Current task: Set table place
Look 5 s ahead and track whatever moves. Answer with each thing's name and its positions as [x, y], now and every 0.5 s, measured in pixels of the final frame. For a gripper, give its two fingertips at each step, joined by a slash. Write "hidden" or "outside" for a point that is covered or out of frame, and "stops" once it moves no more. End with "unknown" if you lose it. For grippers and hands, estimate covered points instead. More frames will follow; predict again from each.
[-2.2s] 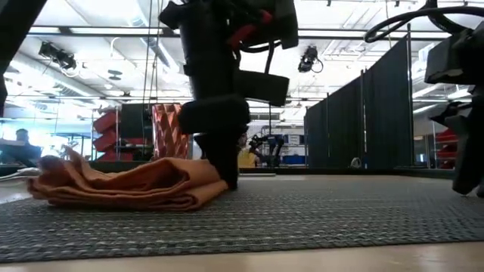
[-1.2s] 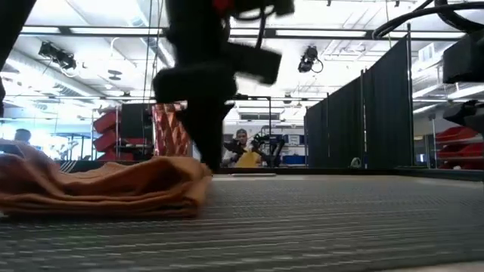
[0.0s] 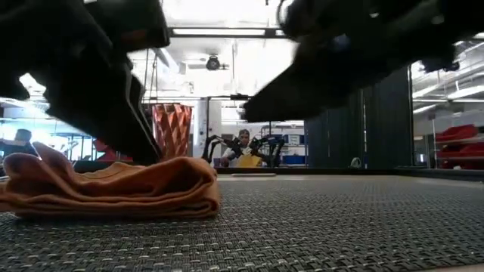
orange folded napkin: [110, 188] [114, 187] [121, 187] [131, 186] [139, 186] [141, 186] [143, 186] [146, 186] [134, 185] [112, 182] [115, 182]
gray woven placemat: [238, 225] [240, 225] [243, 225] [247, 225] [250, 225] [250, 225] [251, 225] [252, 225] [250, 224] [245, 222] [246, 223]
left gripper: [157, 165]/[162, 159] [145, 181]/[153, 176] [154, 163]/[162, 159] [194, 131]/[200, 126] [238, 144]/[243, 140] [254, 155]/[259, 152] [257, 148]/[263, 144] [260, 140]/[267, 136] [252, 156]/[259, 152] [237, 188]/[244, 185] [177, 139]/[181, 136]
right gripper: [242, 116]/[246, 120] [216, 173]/[219, 177] [210, 153]/[213, 157] [242, 125]/[247, 131] [352, 162]/[368, 169] [412, 184]/[433, 189] [416, 173]/[435, 178] [420, 162]/[436, 166] [438, 169]/[451, 172] [466, 189]/[475, 190] [446, 156]/[456, 159]

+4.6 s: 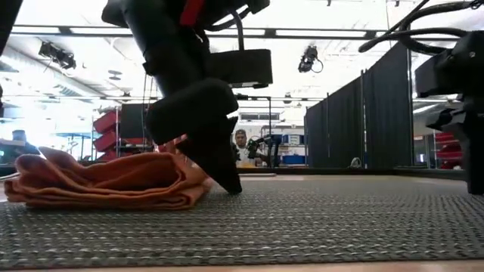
orange folded napkin: [108, 182] [116, 182] [106, 182] [98, 181] stops
silver fork: hidden hidden hidden hidden hidden hidden hidden hidden [157, 140] [138, 145] [128, 159]
silver spoon: [15, 176] [15, 176] hidden hidden hidden hidden hidden hidden hidden hidden [42, 177]
left gripper: [234, 194]/[240, 191] [163, 125]/[166, 122] [74, 153]/[84, 149] [6, 176]/[20, 171] [16, 177]/[28, 173] [26, 179]/[36, 176] [45, 177]/[52, 174] [98, 161]/[105, 158] [151, 145]/[157, 142] [154, 144]/[160, 141] [139, 160]/[149, 158]
right gripper: [472, 193]/[479, 194] [440, 147]/[451, 150] [365, 170]/[374, 176] [304, 189]/[313, 198] [307, 189]/[316, 199] [309, 190]/[318, 201] [311, 190]/[321, 202] [313, 190]/[323, 202] stops

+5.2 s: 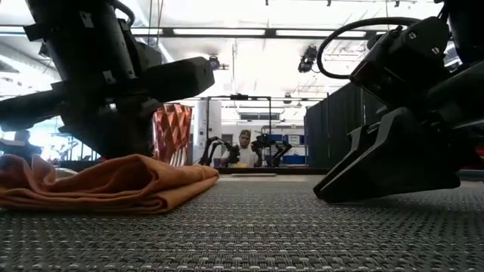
silver spoon: [42, 177] [42, 177] [42, 177] [42, 177] [42, 177] [42, 177] [40, 166] [85, 110] [200, 43] [257, 60] [266, 66]
left gripper: [138, 169]/[150, 167] [117, 146]/[127, 142] [96, 123]/[104, 116] [63, 145]/[69, 139] [53, 157]/[59, 152] [38, 176]/[52, 172] [41, 171]/[52, 168] [94, 111]/[106, 106] [218, 30]/[229, 21] [280, 36]/[286, 26] [290, 37]/[295, 28]
right gripper: [315, 190]/[325, 202] [331, 159]/[340, 168] [348, 129]/[354, 135] [384, 134]/[391, 139] [390, 141]/[397, 144] [399, 154]/[408, 159] [403, 158]/[413, 162] [402, 139]/[411, 145] [369, 66]/[369, 81] [312, 28]/[309, 41] [284, 21]/[287, 27]

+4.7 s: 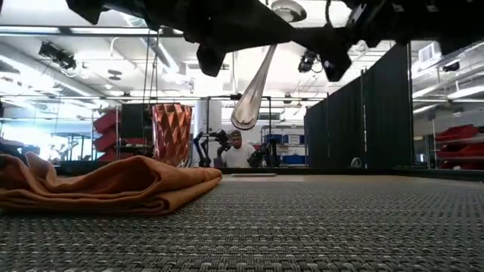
silver spoon: [265, 66] [267, 65] [347, 59] [426, 54] [474, 82] [473, 111] [464, 151] [452, 178] [449, 184] stops
left gripper: [288, 40]/[293, 31] [291, 36]/[296, 26] [289, 39]/[296, 25] [287, 42]/[296, 23] [292, 41]/[303, 22] [302, 47]/[312, 32] [307, 69]/[315, 57] [302, 78]/[313, 66] [313, 154]/[318, 149] [337, 154]/[342, 147] [337, 154]/[342, 147]
right gripper: [293, 32]/[293, 38] [278, 14]/[282, 20] [350, 27]/[356, 33] [422, 41]/[429, 46] [470, 75]/[478, 78] [456, 104]/[465, 104] [438, 140]/[448, 140] [431, 146]/[442, 147] [437, 155]/[449, 156] [454, 178]/[466, 180] [450, 188]/[458, 190]

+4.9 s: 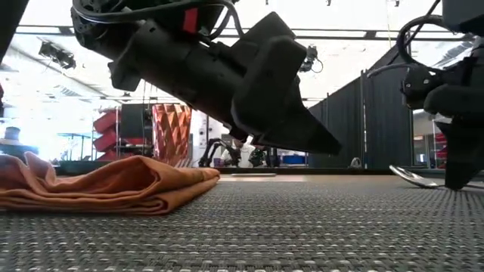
orange folded napkin: [97, 187] [97, 187] [96, 187] [96, 187] [96, 187] [96, 187] [96, 187] [92, 187] [85, 187] [82, 187] [81, 187]
silver spoon: [448, 184] [457, 184] [467, 184] [475, 184] [476, 184] [479, 184] [479, 184] [478, 184] [477, 184] [476, 184] [473, 183]
left gripper: [337, 154]/[342, 147] [337, 154]/[342, 147] [337, 154]/[342, 147] [335, 160]/[340, 153] [327, 183]/[332, 177] [326, 187]/[331, 180] [327, 186]/[332, 179] [329, 184]/[334, 177] [322, 179]/[327, 172] [304, 166]/[310, 160] [289, 159]/[297, 153]
right gripper: [448, 188]/[456, 190] [459, 188]/[466, 190] [471, 188]/[476, 190] [472, 183]/[479, 185] [443, 169]/[463, 170] [462, 179]/[478, 180] [482, 168]/[482, 170] outside outside outside [482, 179]/[482, 183]

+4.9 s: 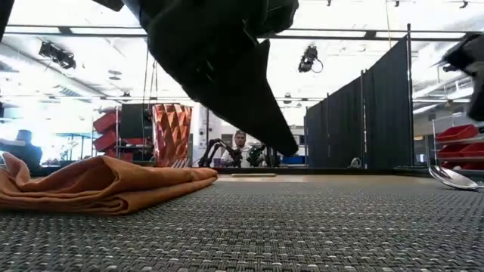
orange folded napkin: [80, 187] [83, 186] [87, 186] [90, 185] [95, 185] [100, 185] stops
silver fork: [127, 170] [126, 170] [125, 169] [124, 169] [129, 169] [134, 169] stops
silver spoon: [475, 184] [463, 183] [452, 182] [440, 181] [446, 181] [452, 182] stops
left gripper: [290, 156]/[297, 150] [286, 168]/[294, 162] [282, 181]/[290, 174] [278, 193]/[287, 186] [268, 150]/[276, 143] [259, 108]/[266, 101] [249, 98]/[255, 92] [238, 136]/[242, 133] [233, 159]/[237, 158] [232, 173]/[237, 172] [234, 177]/[239, 176]
right gripper: [482, 178]/[482, 181] [479, 185]/[482, 189] [474, 192]/[482, 196] [470, 199]/[482, 203] [464, 174]/[482, 176] [459, 149]/[482, 149] [430, 132]/[453, 131] [366, 124]/[377, 127] [344, 130]/[350, 135] [350, 145]/[355, 150] [348, 151]/[354, 156]

